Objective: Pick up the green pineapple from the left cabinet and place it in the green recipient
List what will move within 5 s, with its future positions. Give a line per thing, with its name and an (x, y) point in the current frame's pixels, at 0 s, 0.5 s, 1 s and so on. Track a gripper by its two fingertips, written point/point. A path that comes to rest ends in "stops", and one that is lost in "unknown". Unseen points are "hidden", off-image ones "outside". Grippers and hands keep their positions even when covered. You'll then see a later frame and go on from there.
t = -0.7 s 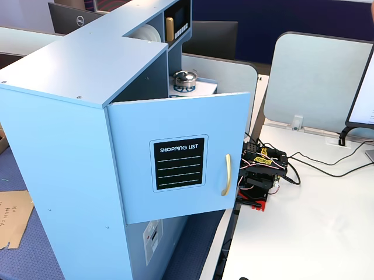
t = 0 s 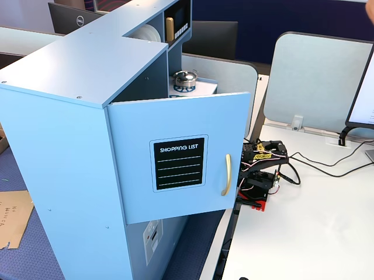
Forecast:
black robot gripper: (198, 166)/(199, 163) (192, 164)/(194, 159) (187, 162)/(189, 155) (180, 157)/(183, 146) (173, 155)/(176, 142) (165, 152)/(169, 139) (159, 149)/(163, 136) (156, 148)/(159, 137) (152, 146)/(155, 137) (158, 137)/(161, 129) (170, 123)/(174, 114)

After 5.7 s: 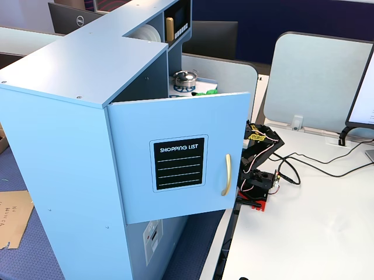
green toy pineapple: (205, 97) (198, 75) (180, 74) (172, 82) hidden hidden hidden hidden hidden hidden hidden
black robot gripper: (187, 103)/(192, 93) (187, 79)/(189, 72) (172, 81)/(176, 74) (164, 91)/(169, 83) (163, 100)/(170, 90) (169, 106)/(177, 97) (181, 114)/(186, 107) (192, 128)/(195, 124) (199, 159)/(200, 156) (207, 171)/(207, 169) (207, 172)/(208, 169)

